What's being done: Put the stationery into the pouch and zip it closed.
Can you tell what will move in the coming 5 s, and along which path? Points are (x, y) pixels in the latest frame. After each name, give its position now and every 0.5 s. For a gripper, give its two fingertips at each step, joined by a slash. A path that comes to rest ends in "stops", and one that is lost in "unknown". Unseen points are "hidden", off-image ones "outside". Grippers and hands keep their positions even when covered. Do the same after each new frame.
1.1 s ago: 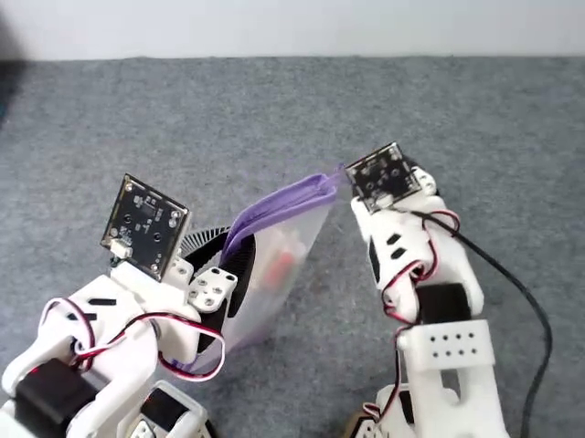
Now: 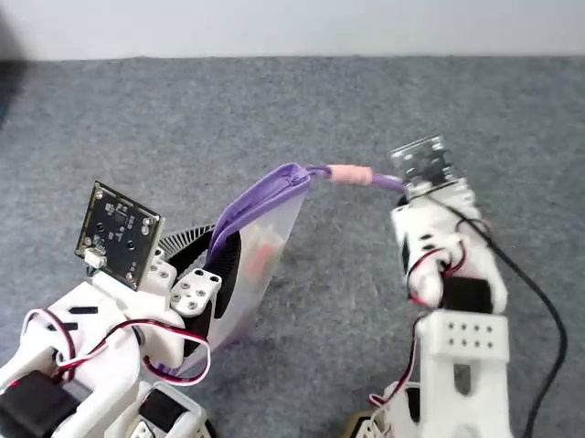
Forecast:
translucent purple zipper pouch: (239, 264) (250, 246) (262, 228) stops
left gripper: (222, 225)/(239, 232) (230, 207)/(266, 217) (239, 189)/(294, 202) (207, 192)/(227, 196) (175, 226)/(182, 227) (176, 262)/(184, 260) (182, 283)/(191, 279) (183, 291)/(192, 289) (183, 298)/(192, 297) stops
right gripper: (405, 189)/(417, 185) (410, 219)/(436, 219) (415, 249)/(455, 252) (417, 260)/(448, 264) (405, 275)/(417, 274) (393, 294)/(400, 291) (385, 314)/(393, 311) (385, 325)/(392, 322) stops

